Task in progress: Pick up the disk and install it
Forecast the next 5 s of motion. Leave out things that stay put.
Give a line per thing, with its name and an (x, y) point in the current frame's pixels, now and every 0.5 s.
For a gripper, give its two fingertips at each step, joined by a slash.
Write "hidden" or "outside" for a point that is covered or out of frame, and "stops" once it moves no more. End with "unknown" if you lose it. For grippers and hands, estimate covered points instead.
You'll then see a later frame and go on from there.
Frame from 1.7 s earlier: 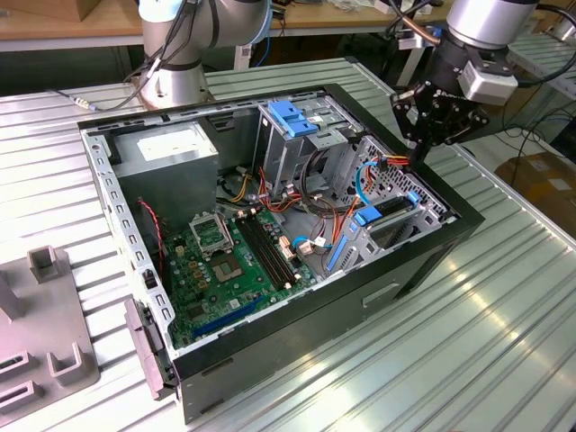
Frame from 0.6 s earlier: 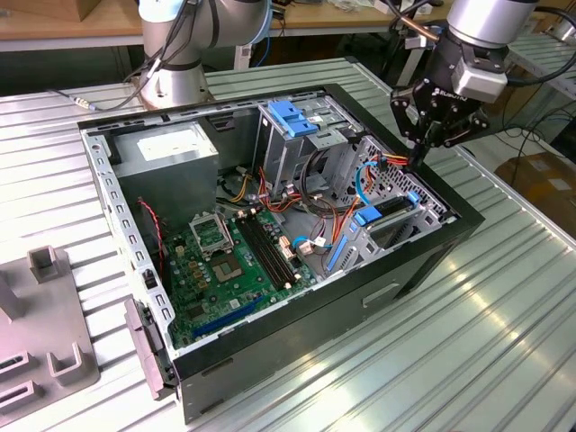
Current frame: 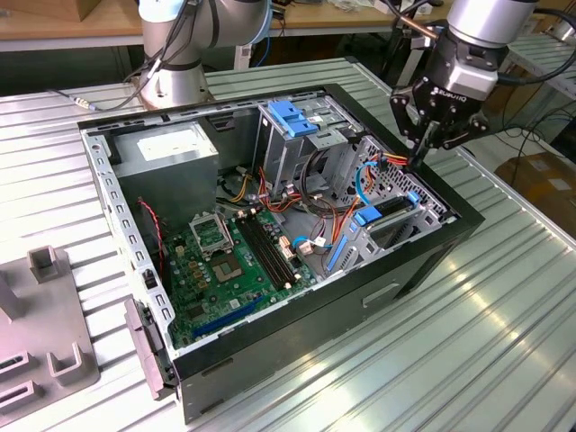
black power cable connector: (410, 163) (410, 164) (409, 164) (409, 165) (407, 165) (405, 166) (404, 167) (401, 169) (398, 170) stops
gripper: (412, 158)/(416, 159) (412, 158)/(416, 160) (411, 159)/(416, 161) (411, 159)/(415, 161) (411, 159)/(415, 161) (410, 160)/(414, 162) (407, 162)/(410, 164) (403, 164)/(406, 166) (401, 165)/(404, 168) stops

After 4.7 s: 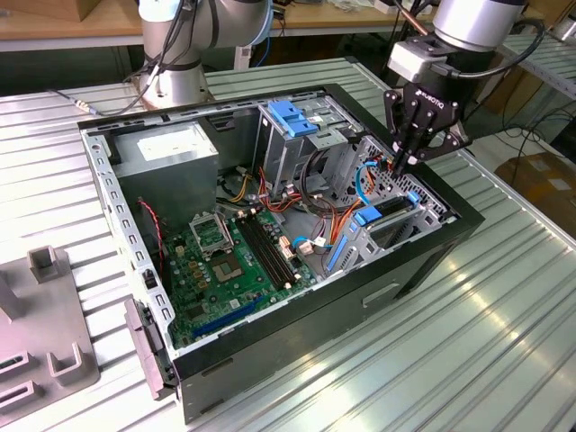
black power cable connector: (396, 172) (396, 172) (397, 173) (398, 176) (400, 178) (400, 180) (401, 181) (400, 183) (399, 185) stops
gripper: (399, 166)/(402, 169) (399, 166)/(402, 169) (401, 168)/(404, 171) (403, 170)/(406, 173) (403, 172)/(407, 174) (405, 173)/(408, 176) (406, 175)/(409, 177) (406, 175)/(409, 178) (405, 175)/(408, 178) (405, 175)/(408, 178) (401, 181)/(405, 184)

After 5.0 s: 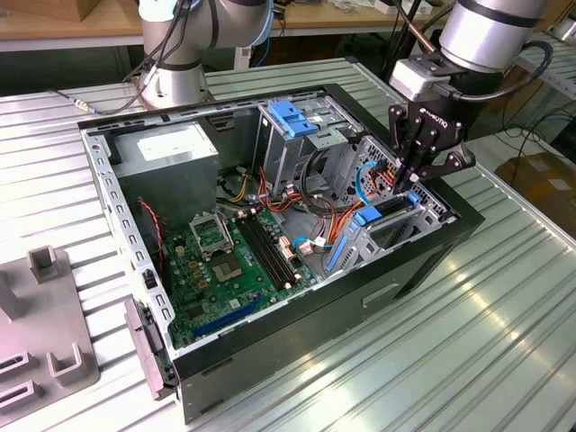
gripper: (401, 181)/(405, 184) (401, 186)/(404, 189) (400, 187)/(403, 190) (399, 189)/(402, 192) (399, 189)/(402, 192) (399, 190)/(402, 192) (399, 190)/(402, 193) stops

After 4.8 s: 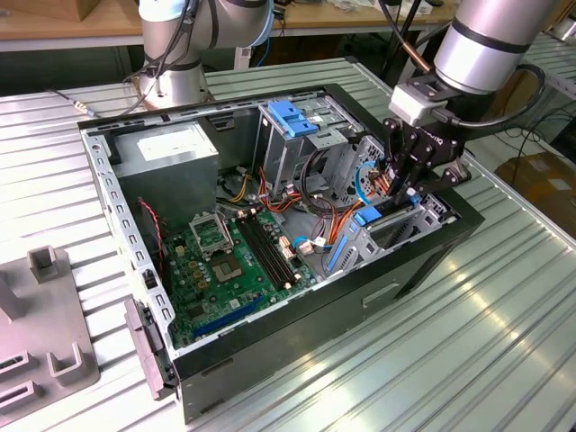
gripper: (396, 192)/(402, 198) (398, 187)/(405, 194) (399, 186)/(406, 193) (400, 187)/(405, 192) (402, 189)/(403, 189) (402, 189)/(403, 190) (402, 189)/(403, 190) (402, 189)/(403, 190) (403, 186)/(403, 187) (407, 179)/(407, 179) (407, 175)/(407, 176)

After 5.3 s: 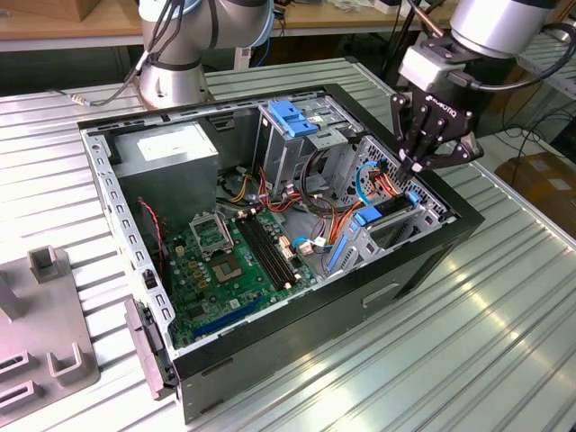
gripper: (406, 175)/(406, 175) (405, 171)/(405, 171) (398, 167)/(398, 167) (389, 160)/(389, 161) (385, 157)/(385, 157) (385, 157)/(385, 157) (385, 156)/(385, 156) (385, 156)/(385, 156) (383, 154)/(387, 158) stops

